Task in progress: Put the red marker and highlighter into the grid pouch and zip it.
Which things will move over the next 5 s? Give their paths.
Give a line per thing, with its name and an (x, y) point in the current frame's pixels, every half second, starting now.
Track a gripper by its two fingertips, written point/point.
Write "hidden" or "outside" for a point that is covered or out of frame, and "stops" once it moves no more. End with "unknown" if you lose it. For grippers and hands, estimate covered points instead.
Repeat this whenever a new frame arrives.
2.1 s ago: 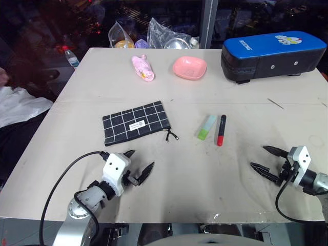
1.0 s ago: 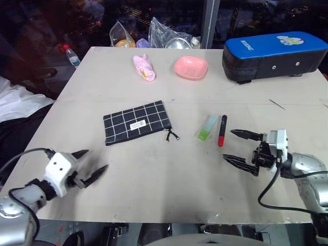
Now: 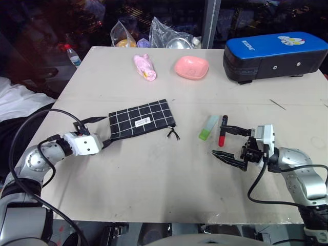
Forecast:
black grid pouch: (142, 120) (152, 112) (171, 112) (179, 109) (181, 109) (181, 114) (181, 113) (181, 111) (181, 107) (179, 100) (177, 106)
left gripper: (108, 117)/(115, 139) (126, 123)/(126, 127) (143, 114)/(143, 118) (151, 110)/(153, 113) (154, 118)/(156, 121) (154, 118)/(166, 132) (159, 115)/(167, 126) (167, 118)/(170, 121) (170, 115)/(172, 117) (170, 112)/(173, 115) (166, 105)/(168, 108)
right gripper: (212, 151)/(219, 127) (212, 150)/(220, 126) (205, 139)/(215, 120) (197, 120)/(207, 114) (204, 113)/(207, 111) (206, 112)/(209, 110) (205, 112)/(208, 110) (204, 111)/(207, 109) (199, 111)/(201, 109) (190, 109)/(193, 108) (189, 111)/(192, 110)

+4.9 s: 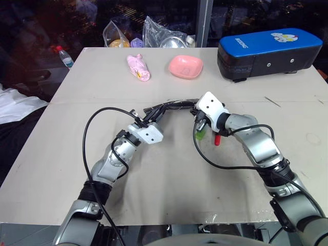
black grid pouch: (177, 106) (179, 109) (184, 113) (184, 117) (183, 114) (184, 116) (179, 111) (180, 110) (179, 111) (175, 109) (176, 109)
left gripper: (165, 105)/(167, 107) (170, 109)/(173, 112) (174, 114)/(176, 116) (175, 115)/(177, 117) (174, 120)/(176, 122) (174, 121)/(176, 124) (171, 116)/(173, 118) (171, 114)/(173, 117) (171, 113)/(173, 115) (171, 113)/(173, 115) (168, 113)/(170, 115)
right gripper: (190, 110)/(193, 109) (186, 116)/(188, 114) (179, 122)/(181, 120) (174, 129)/(176, 127) (176, 123)/(178, 121) (172, 127)/(175, 125) (186, 127)/(193, 111) (192, 108)/(194, 105) (178, 108)/(179, 105) (177, 114)/(180, 100) (198, 116)/(210, 98)

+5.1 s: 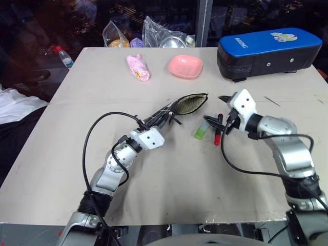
black grid pouch: (176, 109) (176, 109) (177, 109) (178, 109) (179, 110) (179, 110) (173, 103) (161, 96) (161, 97) (175, 102) (180, 105)
red and black marker: (219, 130) (219, 128) (222, 120) (211, 104) (196, 107) (181, 111) (167, 108) (156, 103) (156, 104) (171, 107) (173, 108)
green highlighter: (204, 127) (203, 127) (198, 127) (198, 127) (198, 127) (198, 127) (198, 127) (198, 127) (210, 112) (206, 90) (199, 99)
left gripper: (167, 113)/(169, 115) (167, 113)/(169, 115) (168, 113)/(170, 115) (169, 113)/(171, 115) (173, 114)/(175, 116) (172, 112)/(174, 115) (161, 107)/(164, 109) (149, 103)/(152, 105) (149, 104)/(152, 106) (163, 105)/(166, 107) (169, 107)/(172, 109)
right gripper: (203, 116)/(218, 97) (211, 134)/(224, 129) (220, 125)/(225, 122) (214, 110)/(217, 103) (198, 109)/(200, 100) (186, 111)/(191, 98) (197, 110)/(209, 87) (187, 137)/(203, 129) (208, 120)/(216, 116) (212, 98)/(216, 88) (208, 103)/(208, 92)

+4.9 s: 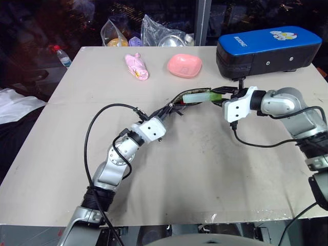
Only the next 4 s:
black grid pouch: (179, 104) (183, 109) (190, 106) (193, 107) (194, 109) (196, 112) (195, 113) (195, 114) (187, 114)
red and black marker: (173, 108) hidden (184, 107) hidden hidden hidden hidden hidden hidden
green highlighter: (202, 97) (189, 108) (192, 107) hidden hidden hidden hidden hidden hidden
left gripper: (168, 107)/(170, 109) (176, 109)/(178, 111) (178, 108)/(181, 110) (181, 110)/(184, 112) (186, 115)/(188, 117) (190, 120)/(192, 122) (190, 121)/(193, 124) (188, 125)/(190, 127) (169, 120)/(181, 131)
right gripper: (211, 101)/(212, 90) (194, 111)/(194, 99) (213, 90)/(225, 69) (216, 97)/(230, 79) (207, 109)/(215, 98) (197, 122)/(200, 118) (197, 124)/(200, 121) (228, 113)/(230, 111) (227, 128)/(245, 115)

